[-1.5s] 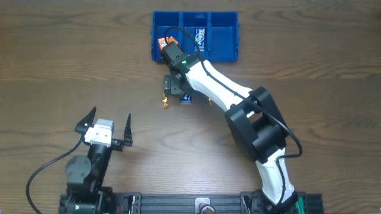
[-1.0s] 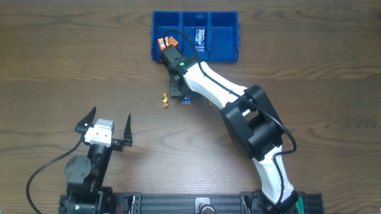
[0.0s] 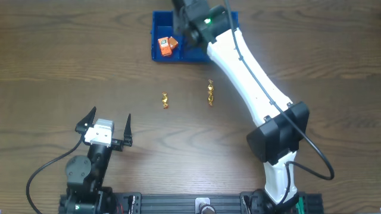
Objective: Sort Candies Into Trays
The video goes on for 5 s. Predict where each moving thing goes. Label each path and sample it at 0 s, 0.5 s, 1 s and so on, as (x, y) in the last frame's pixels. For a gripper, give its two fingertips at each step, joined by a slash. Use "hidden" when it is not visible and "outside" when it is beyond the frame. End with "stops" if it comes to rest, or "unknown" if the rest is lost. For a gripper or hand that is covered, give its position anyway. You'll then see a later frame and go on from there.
blue Eclipse mint tin: hidden hidden (199, 40) (198, 40) (198, 45) (198, 51) hidden (198, 51) stops
robot's right gripper: (185, 17)/(195, 17) (190, 26)/(199, 26) (193, 22)/(202, 23) (193, 27)/(202, 27) (186, 27)/(211, 27) (183, 23)/(212, 23) (156, 79)/(185, 73) (153, 99)/(179, 94) (153, 98)/(178, 95) (158, 100)/(174, 99) (162, 102)/(168, 101)

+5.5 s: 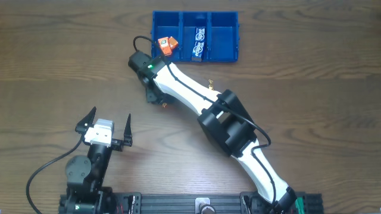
gold-wrapped candy: (164, 100) hidden hidden hidden (225, 33) (222, 48) hidden hidden hidden hidden hidden
robot's right gripper: (165, 100)/(168, 99) (208, 21)/(212, 21) (225, 19)/(229, 19) (225, 18)/(229, 19) (221, 18)/(234, 19) (216, 27)/(243, 28) (197, 79)/(226, 78) (198, 104)/(225, 104) (199, 101)/(224, 101) (206, 98)/(220, 98) (211, 98)/(215, 98)

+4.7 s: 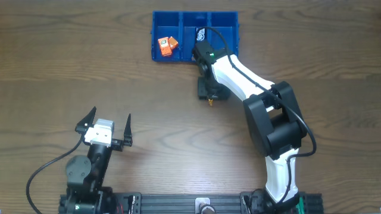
gold-wrapped candy: hidden hidden hidden hidden hidden (211, 87) (211, 87) (211, 87) (210, 87) (211, 81) (215, 66)
robot's right gripper: (207, 98)/(218, 98) (212, 98)/(214, 98) (212, 94)/(215, 94) (224, 17)/(227, 17) (220, 39)/(234, 40) (214, 48)/(241, 47) (198, 80)/(224, 79) (201, 87)/(220, 86) (208, 87)/(211, 87) (212, 61)/(215, 61) (225, 27)/(228, 27)

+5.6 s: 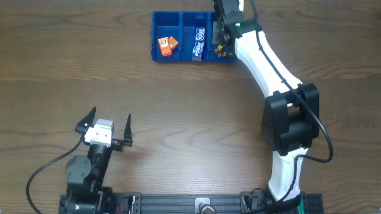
robot's right gripper: (227, 33)/(230, 33) (214, 34)/(242, 35) (228, 22)/(264, 25) (266, 46)/(300, 54) (282, 82)/(315, 92) (277, 94)/(310, 100) (272, 103)/(305, 106) (270, 106)/(302, 110) stops

